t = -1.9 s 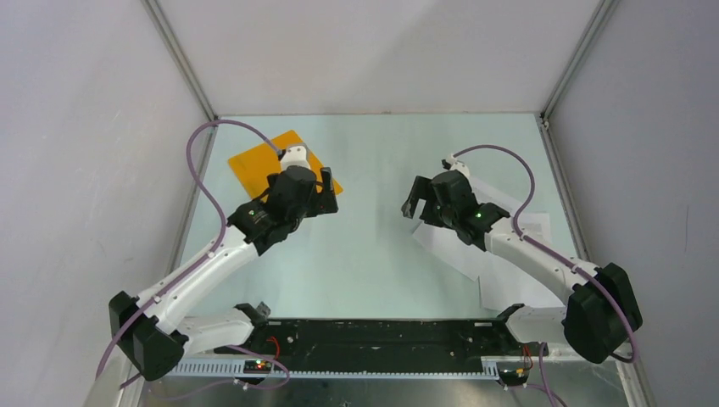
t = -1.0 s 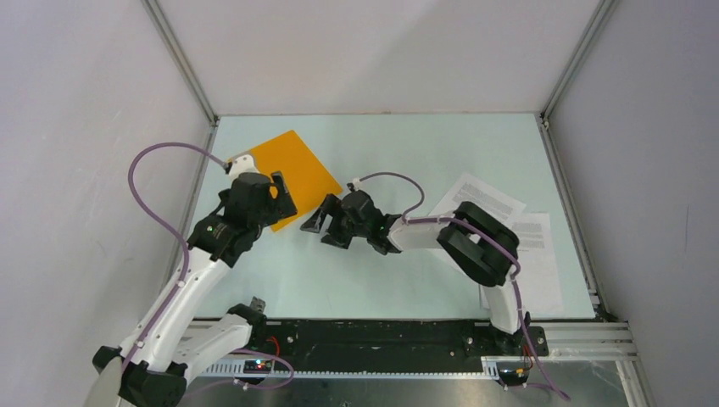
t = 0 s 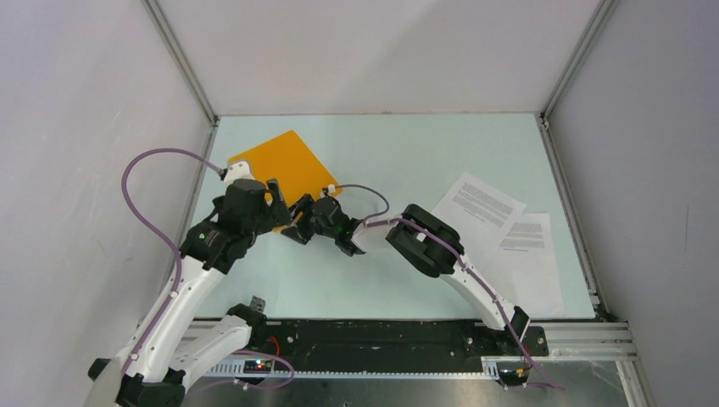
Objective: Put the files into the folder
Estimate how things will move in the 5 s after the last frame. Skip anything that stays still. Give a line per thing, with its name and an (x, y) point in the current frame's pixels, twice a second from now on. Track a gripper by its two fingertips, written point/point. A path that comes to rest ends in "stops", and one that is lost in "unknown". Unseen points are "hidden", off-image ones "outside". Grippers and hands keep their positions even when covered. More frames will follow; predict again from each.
orange folder: (284, 178) (284, 178) (285, 171) (295, 170) (321, 181) (332, 184) (338, 185) (317, 193) (310, 196) (310, 197) (313, 202)
robot's left gripper: (249, 219)/(283, 208) (249, 218)/(283, 207) (250, 218)/(284, 208) (251, 206)/(283, 192) (274, 161)/(302, 141) (280, 161)/(303, 143) (274, 187)/(288, 178) (242, 227)/(268, 209) (225, 244)/(249, 219) stops
robot's right gripper: (273, 218)/(282, 230) (272, 210)/(280, 222) (283, 206)/(286, 213) (309, 207)/(309, 207) (321, 225)/(321, 225) (330, 228)/(330, 228) (326, 247)/(344, 234) (329, 259)/(354, 239) (340, 185)/(366, 178) (355, 153)/(380, 148) (360, 174)/(368, 173)

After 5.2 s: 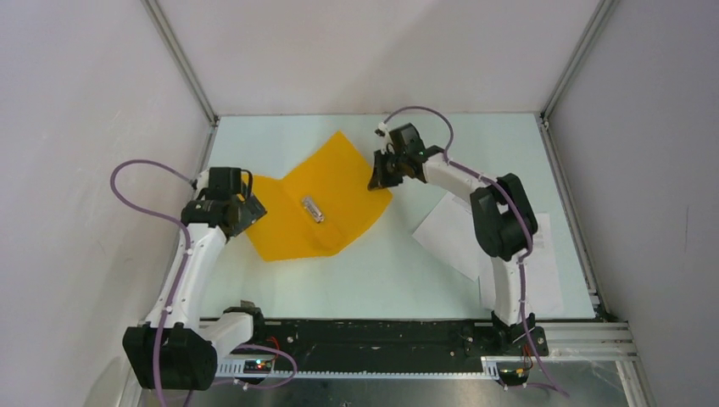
orange folder: (313, 203) (344, 201) (351, 200) (345, 203) (328, 223) (327, 230) (327, 230) (327, 227) (323, 230) (306, 250) (307, 250)
robot's left gripper: (228, 235)/(255, 215) (268, 164)/(296, 151) (333, 154)/(360, 142) (329, 191)/(351, 182) (332, 211)/(351, 207) (320, 218)/(339, 212) (324, 216)/(342, 210) (326, 215)/(344, 208) (323, 219)/(342, 212) (302, 229)/(322, 220) (309, 225)/(318, 221)
robot's right gripper: (370, 188)/(370, 188) (385, 206)/(385, 206) (389, 199)/(389, 199) (395, 196)/(395, 196) (402, 229)/(402, 229) (402, 221)/(419, 223) (377, 215)/(393, 213) (350, 239)/(359, 236) (355, 234)/(358, 234) (356, 233)/(359, 232) (348, 241)/(353, 239)

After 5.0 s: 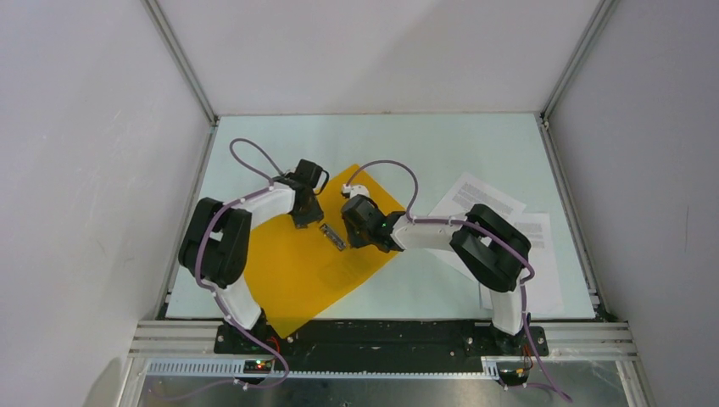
orange folder: (306, 251) (318, 243) (326, 237) stops
robot's left gripper: (308, 226)/(318, 222) (320, 215)/(328, 212) (324, 212)/(331, 209) (325, 211)/(336, 207) (332, 215)/(337, 213) stops

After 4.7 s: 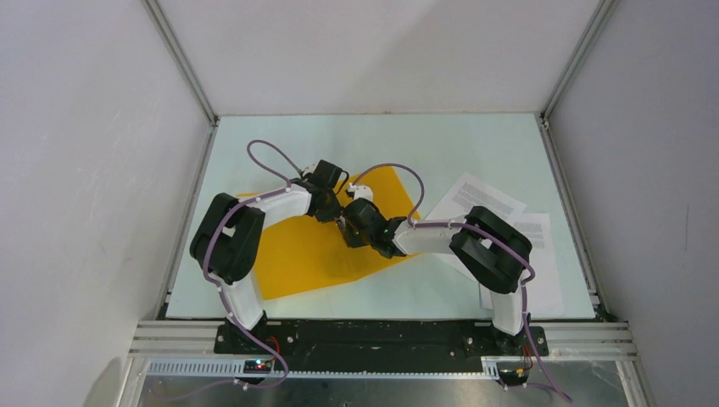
robot's left gripper: (334, 218)/(336, 217) (334, 218)/(336, 217) (334, 218)/(336, 217) (335, 217)/(336, 216) (335, 216)/(337, 215) (337, 214)/(344, 212) (334, 188)/(350, 184) (310, 179)/(327, 173) (304, 196)/(321, 191) (303, 201)/(323, 195) (323, 201)/(345, 196)
robot's right gripper: (347, 236)/(348, 236) (349, 238)/(350, 238) (351, 239)/(351, 239) (353, 237)/(353, 237) (371, 237)/(375, 236) (363, 224)/(371, 223) (349, 229)/(355, 228) (336, 221)/(340, 221) (330, 201)/(335, 201) (328, 194)/(336, 195) (371, 174)/(388, 180)

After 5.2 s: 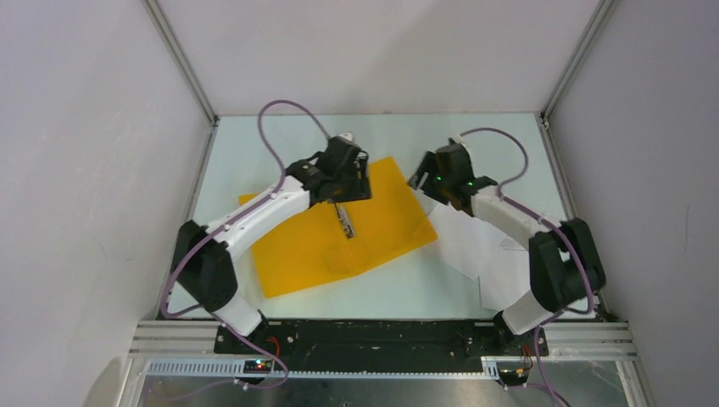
orange folder: (333, 229) (332, 230) (313, 224) stops
printed white paper sheet: (470, 224) (470, 224) (470, 224) (470, 224) (470, 224) (470, 224) (470, 223) (468, 215) (432, 182) (419, 186) (406, 190)
robot's left gripper: (348, 197)/(370, 194) (364, 204)/(386, 203) (346, 202)/(368, 199) (357, 199)/(380, 197) (401, 208)/(422, 210) (405, 229)/(422, 231) (416, 237)/(424, 237) (428, 223)/(428, 223) (422, 178)/(422, 178) (412, 187)/(412, 187) (393, 218)/(393, 217)
robot's right gripper: (408, 183)/(427, 192) (415, 215)/(431, 222) (387, 238)/(402, 242) (391, 237)/(414, 244) (461, 228)/(481, 245) (464, 231)/(484, 247) (468, 227)/(487, 244) (478, 220)/(496, 242) (465, 201)/(476, 226) (439, 199)/(445, 224) (433, 205)/(433, 205)

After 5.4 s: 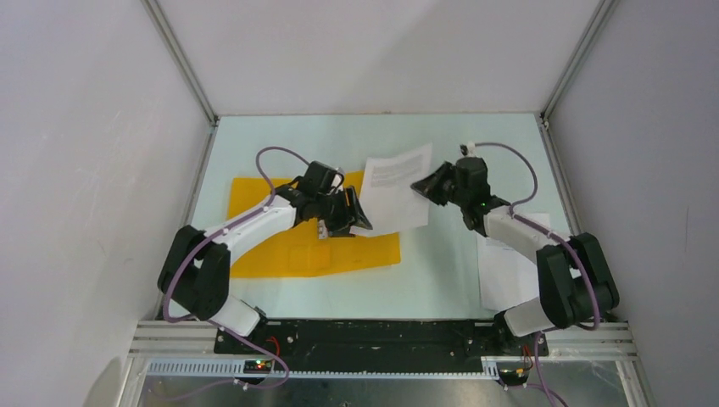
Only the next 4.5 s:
printed white paper sheet: (395, 193) (377, 210) (367, 223) (365, 222) (364, 218) (363, 219) (362, 219) (357, 221) (354, 225) (353, 227)
robot's left gripper: (356, 234)/(371, 226) (312, 226)/(330, 219) (297, 232)/(314, 224) (297, 243)/(311, 236) stops
robot's right gripper: (413, 185)/(413, 185) (393, 196)/(393, 196) (388, 214)/(388, 214) (389, 217)/(389, 217) (384, 214)/(384, 214) (380, 220)/(380, 220) (385, 216)/(385, 216) (376, 220)/(376, 220) (374, 226)/(374, 226) (374, 224)/(376, 227)

